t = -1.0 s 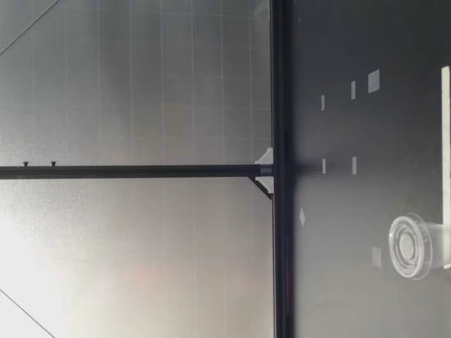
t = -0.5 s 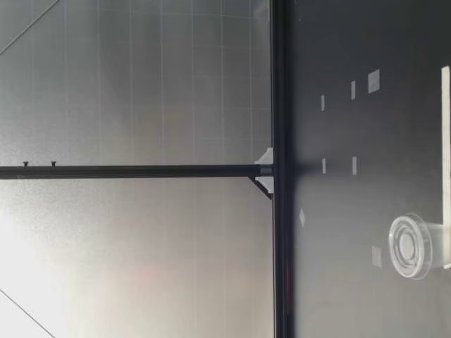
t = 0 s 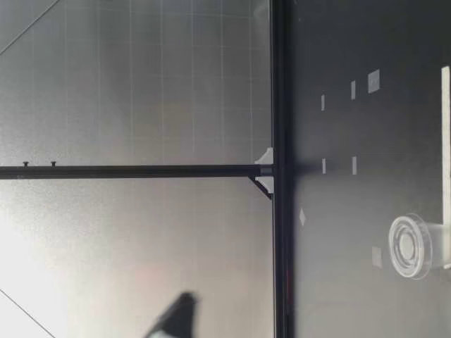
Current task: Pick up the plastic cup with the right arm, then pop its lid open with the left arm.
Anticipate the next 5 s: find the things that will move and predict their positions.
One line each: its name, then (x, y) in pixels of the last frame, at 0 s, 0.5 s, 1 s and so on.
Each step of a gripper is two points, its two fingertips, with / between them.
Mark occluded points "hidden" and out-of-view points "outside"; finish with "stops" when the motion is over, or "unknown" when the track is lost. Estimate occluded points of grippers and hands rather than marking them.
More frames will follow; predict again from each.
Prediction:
clear plastic cup: (421, 246) (421, 246) (421, 246) (421, 246) (421, 246) (424, 247) (427, 248) (430, 250) (428, 252) (411, 246) (323, 213)
clear plastic lid: (409, 246) (409, 246) (409, 246) (409, 246) (409, 246) (414, 253) (421, 261) (425, 268) (424, 268) (406, 260) (315, 226)
left gripper: (192, 296)/(186, 294) (323, 277)/(315, 272) (373, 273)/(363, 266) (377, 270)/(367, 263) (392, 268)/(382, 262) (404, 271)/(395, 264) (415, 275)/(405, 268) (424, 278)/(414, 271) (425, 280)/(416, 273) (409, 280)/(400, 273) (318, 274)/(308, 269)
right gripper: outside (321, 113)/(307, 123) (390, 160)/(366, 160) (427, 201)/(398, 194) (445, 226)/(417, 215) (449, 236)/(424, 224) (450, 243)/(428, 231) (450, 249)/(431, 237) (450, 253)/(433, 241) (435, 248)/(418, 236) (354, 218)/(338, 207)

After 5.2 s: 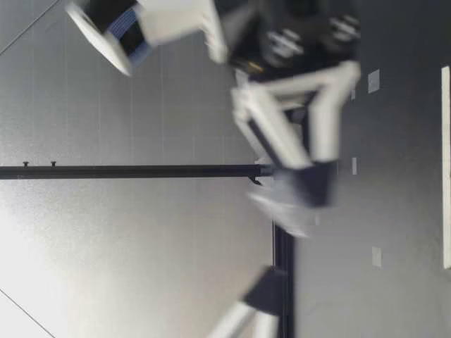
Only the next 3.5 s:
clear plastic cup: (288, 200) (178, 151) (171, 159) (219, 176) (248, 169) (236, 164) (196, 164) (196, 164)
clear plastic lid: (279, 213) (166, 156) (158, 162) (204, 175) (229, 125) (215, 88) (174, 85) (174, 85)
left gripper: (281, 271)/(272, 267) (164, 264)/(221, 258) (125, 226)/(222, 219) (109, 215)/(211, 209) (84, 251)/(178, 232) (111, 269)/(165, 252) (186, 253)/(188, 251) (193, 252)/(190, 248)
right gripper: (321, 206)/(307, 196) (207, 161)/(195, 156) (201, 172)/(189, 170) (253, 204)/(237, 206) (286, 194)/(269, 198) (273, 190)/(259, 195) (228, 194)/(222, 199) (228, 194)/(222, 199)

